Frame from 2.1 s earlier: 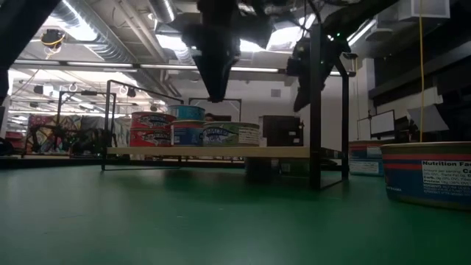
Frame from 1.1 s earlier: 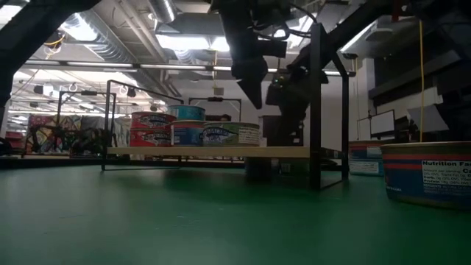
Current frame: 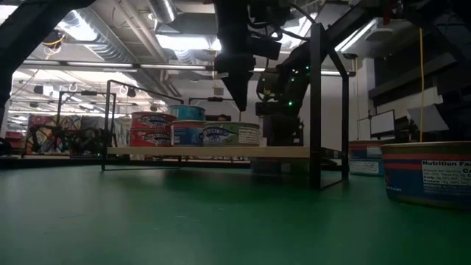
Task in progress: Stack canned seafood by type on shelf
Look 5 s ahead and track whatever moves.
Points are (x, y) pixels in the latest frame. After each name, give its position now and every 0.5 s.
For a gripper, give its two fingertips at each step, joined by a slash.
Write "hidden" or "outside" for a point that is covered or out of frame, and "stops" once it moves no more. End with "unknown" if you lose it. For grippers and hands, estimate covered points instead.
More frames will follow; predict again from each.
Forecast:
robot's left gripper: (244, 106)/(243, 110) (245, 105)/(244, 109) (245, 105)/(243, 109) (246, 104)/(245, 108) (234, 91)/(233, 94) (203, 60)/(204, 59) (191, 40)/(194, 36) (192, 33)/(195, 28) (192, 29)/(195, 23) stops
robot's right gripper: (273, 154)/(274, 153) (282, 160)/(282, 159) (284, 159)/(284, 159) (287, 159)/(287, 158) (302, 153)/(298, 145) (297, 131)/(290, 128) (280, 124)/(270, 124) (270, 122)/(257, 119) (267, 131)/(253, 126) (267, 135)/(254, 130) (271, 134)/(257, 129)

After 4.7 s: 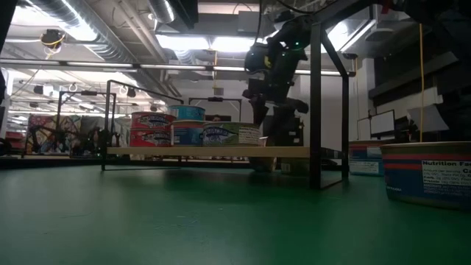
robot's right gripper: (268, 134)/(255, 129) (271, 133)/(256, 129) (270, 128)/(258, 124) (260, 123)/(265, 126) (251, 132)/(260, 133) (251, 132)/(261, 133) (250, 132)/(260, 134) (249, 135)/(260, 137) stops

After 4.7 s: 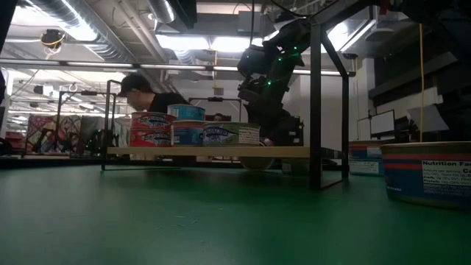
pink and blue seafood can: (258, 154) (257, 154) (257, 154) (257, 154) (256, 153) (255, 153) (254, 152) (255, 140) (250, 118) (236, 82) (231, 84)
robot's left gripper: (191, 29)/(194, 24) (191, 29)/(194, 24) (191, 29)/(194, 24) (191, 29)/(194, 24) (191, 29)/(194, 24) (191, 29)/(194, 24) (191, 29)/(194, 24) (180, 14)/(181, 7) outside (120, 53)/(126, 54) (118, 82)/(124, 84)
robot's right gripper: (247, 134)/(257, 137) (246, 131)/(255, 134) (251, 131)/(258, 133) (251, 131)/(257, 133) (253, 131)/(259, 134) (254, 140)/(260, 141) (256, 146)/(260, 144) (259, 141)/(262, 139) (256, 109)/(258, 107) (242, 73)/(243, 71) (234, 73)/(235, 65)

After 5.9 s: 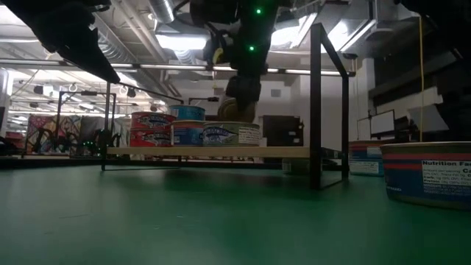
pink and blue seafood can: (235, 116) (235, 120) (231, 115) (227, 109) (234, 115) stops
robot's left gripper: (115, 82)/(119, 82) (115, 82)/(119, 82) (116, 81)/(119, 82) (116, 81)/(119, 82) (116, 81)/(119, 82) (116, 81)/(119, 82) (135, 67)/(139, 60) (116, 56)/(117, 25) (100, 53)/(102, 16) (121, 50)/(124, 18) (145, 62)/(152, 39)
robot's right gripper: (241, 104)/(244, 93) (241, 110)/(244, 99) (241, 111)/(244, 100) (239, 122)/(243, 107) (249, 122)/(249, 106) (253, 113)/(252, 98) (267, 87)/(267, 75) (280, 61)/(283, 53) (305, 60)/(304, 51) (330, 67)/(328, 67) (318, 96)/(314, 101)

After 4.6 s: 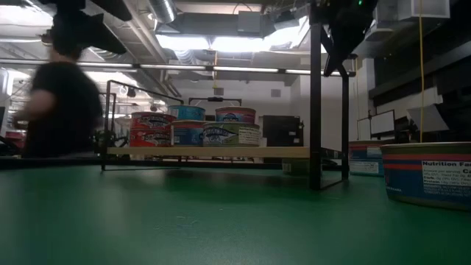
robot's left gripper: (126, 52)/(131, 21) (148, 65)/(156, 42) (157, 71)/(166, 54) stops
robot's right gripper: (327, 71)/(325, 75) (314, 103)/(311, 107) (312, 145)/(312, 147) (308, 153)/(307, 157) (310, 156)/(309, 157) (308, 151)/(307, 155) (311, 159)/(310, 162) (309, 162)/(310, 160) (302, 157)/(304, 157) (301, 157)/(304, 156) (304, 161)/(308, 158)

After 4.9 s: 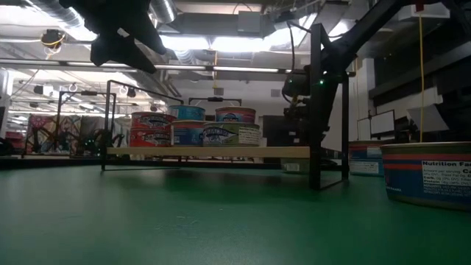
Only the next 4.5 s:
robot's right gripper: (303, 159)/(307, 156) (308, 165)/(312, 160) (308, 165)/(311, 163) (307, 165)/(309, 165) (311, 166)/(312, 167) (312, 166)/(312, 167) (311, 166)/(312, 166) (306, 159)/(306, 159) (303, 156)/(303, 156) (302, 155)/(302, 155)

